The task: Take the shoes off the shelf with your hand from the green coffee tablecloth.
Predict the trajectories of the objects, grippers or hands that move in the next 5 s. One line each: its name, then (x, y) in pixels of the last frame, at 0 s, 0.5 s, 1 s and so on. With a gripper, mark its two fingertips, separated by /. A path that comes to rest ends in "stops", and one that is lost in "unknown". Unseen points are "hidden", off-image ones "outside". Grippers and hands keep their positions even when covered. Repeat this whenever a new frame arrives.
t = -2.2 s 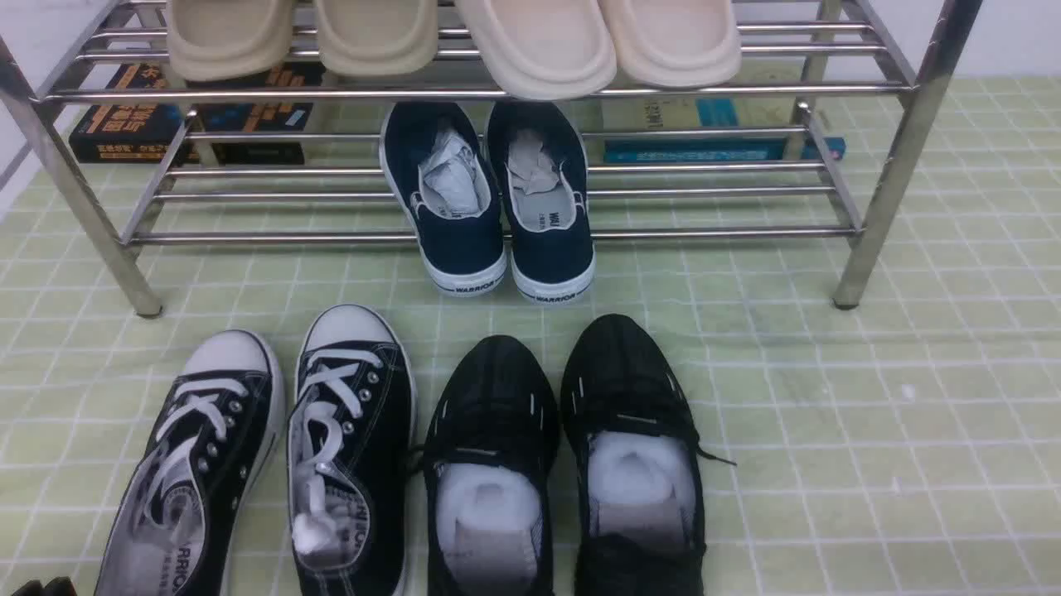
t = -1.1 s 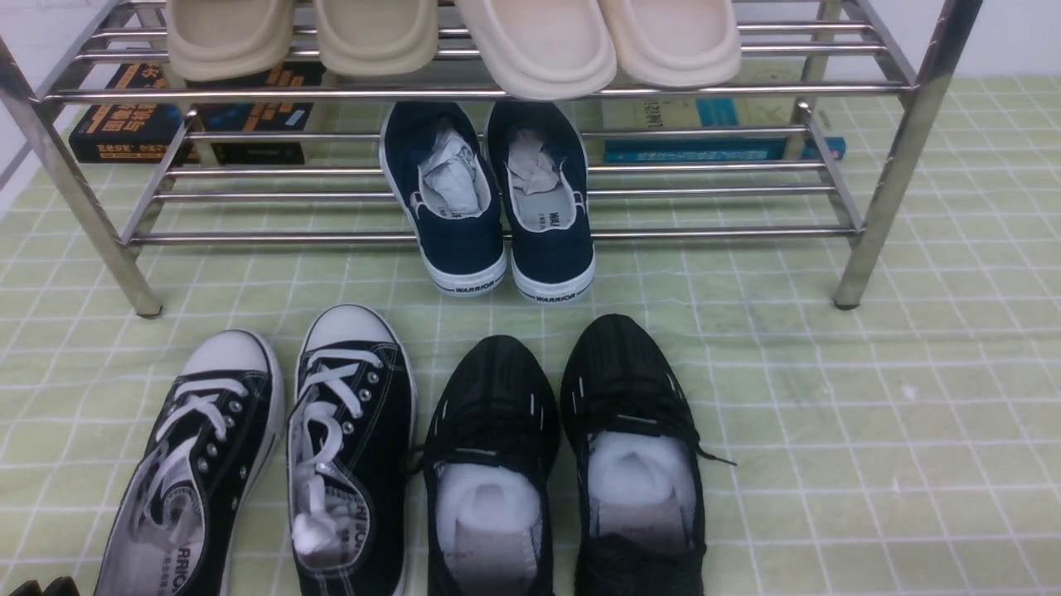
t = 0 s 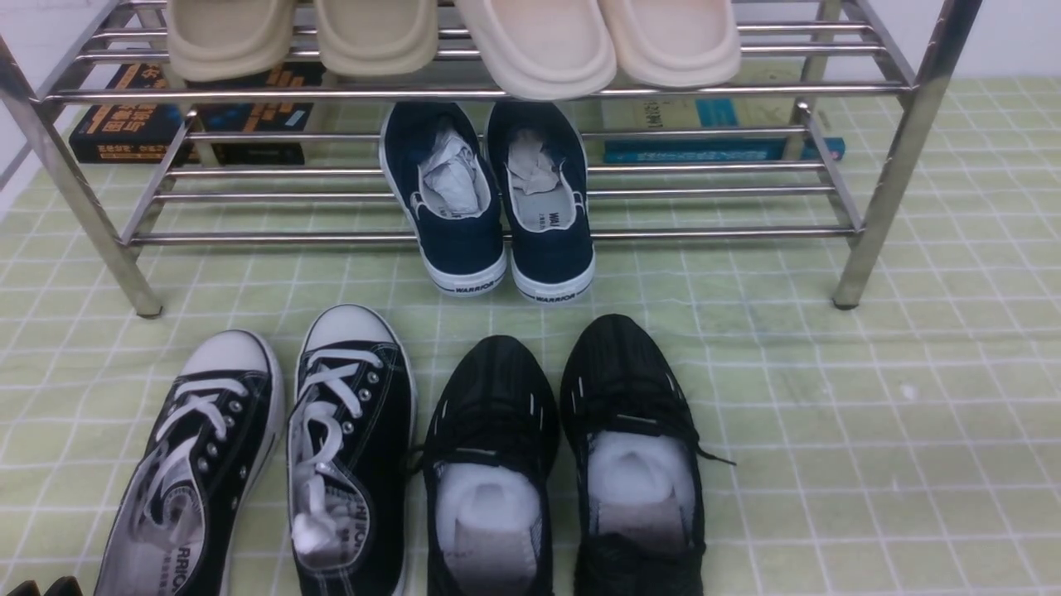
navy slip-on shoe: (443, 195) (443, 195) (443, 195) (443, 195) (443, 195) (438, 209) (409, 261) (450, 240) (846, 357) (858, 405) (800, 439)
robot's right gripper: outside (865, 444)/(867, 444) (587, 290)/(591, 288) (415, 213)/(461, 191) (410, 215)/(453, 196) (428, 212)/(436, 209) (375, 263)/(385, 259) (383, 195)/(394, 188) (913, 333)/(924, 324) (852, 439)/(864, 434) (767, 452)/(777, 447)

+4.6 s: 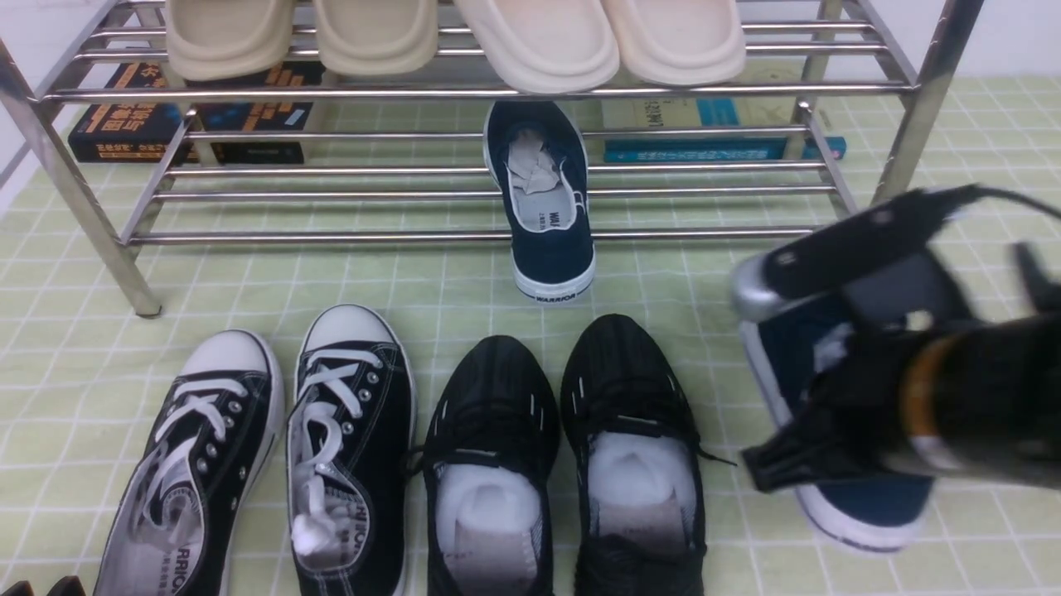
navy slip-on shoe: (837, 409) (791, 447) (794, 454) stops
navy slip-on shoe: (542, 199) (542, 199) (542, 199) (542, 199) (542, 199) (542, 199) (543, 199) (546, 206) (559, 223) (618, 237) (861, 342)
robot's right gripper: (814, 414)/(825, 409) (765, 457)/(775, 452) (763, 498)/(791, 487) (739, 427)/(792, 400) (529, 238)/(539, 233) (505, 207)/(561, 193) (505, 205)/(546, 196) (527, 202)/(533, 201) (531, 209)/(538, 207) (583, 164)/(591, 161) (889, 330)/(897, 325)

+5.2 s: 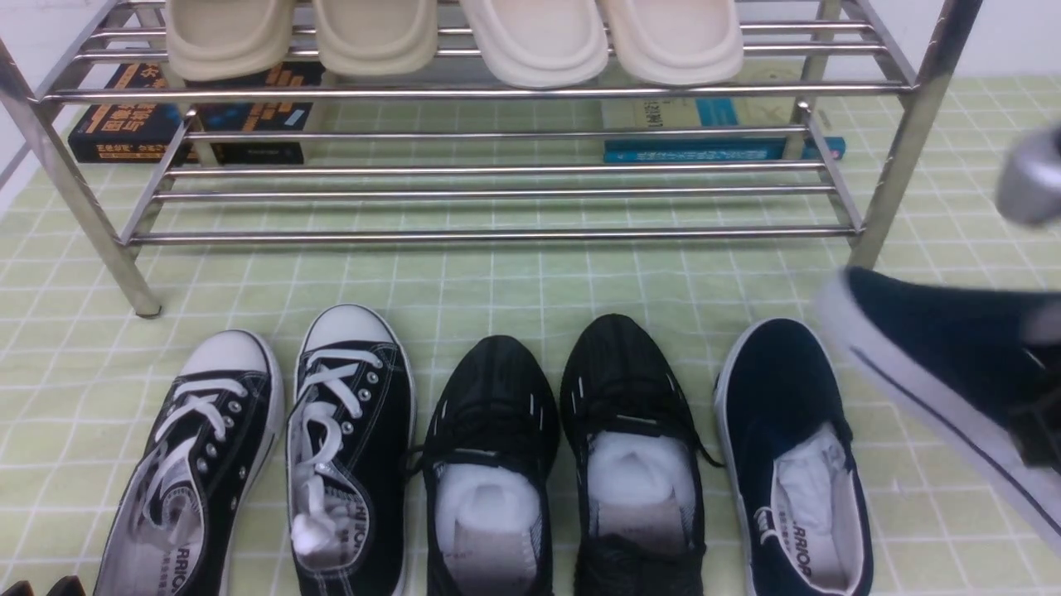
navy slip-on shoe: (975, 394) (966, 440) (961, 457) (950, 461) (947, 453) (925, 464) (917, 464) stops
robot's right gripper: (1038, 394)/(1048, 390) (983, 426)/(993, 424) (959, 428)/(968, 426) (944, 449)/(954, 446) (978, 429)/(989, 426) (899, 468)/(910, 464) (889, 512)/(941, 489) outside outside outside outside

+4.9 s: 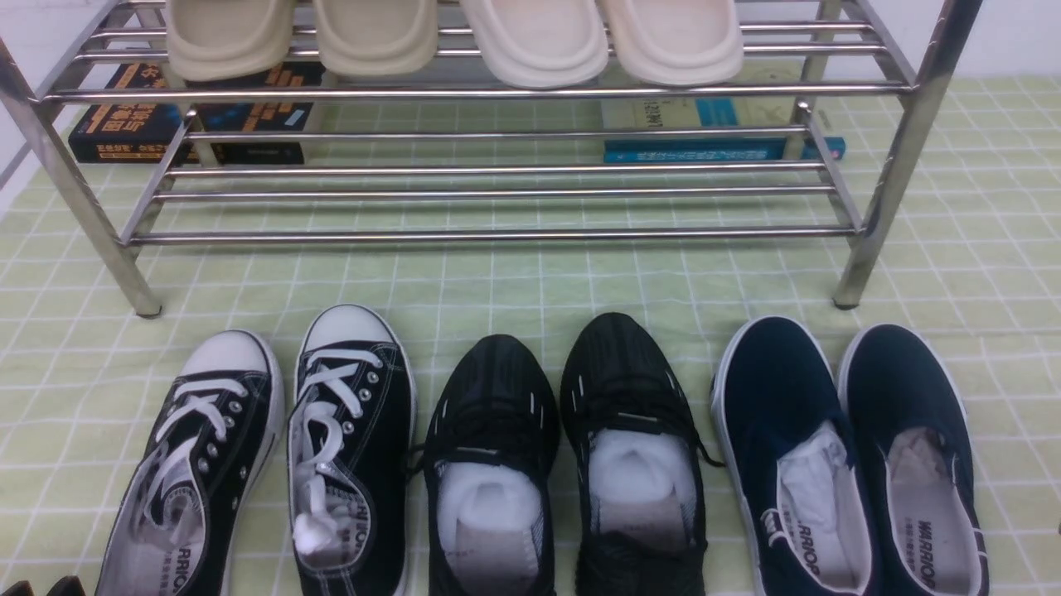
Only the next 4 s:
robot's right gripper: outside (1034, 539)/(1037, 536) outside outside outside stops

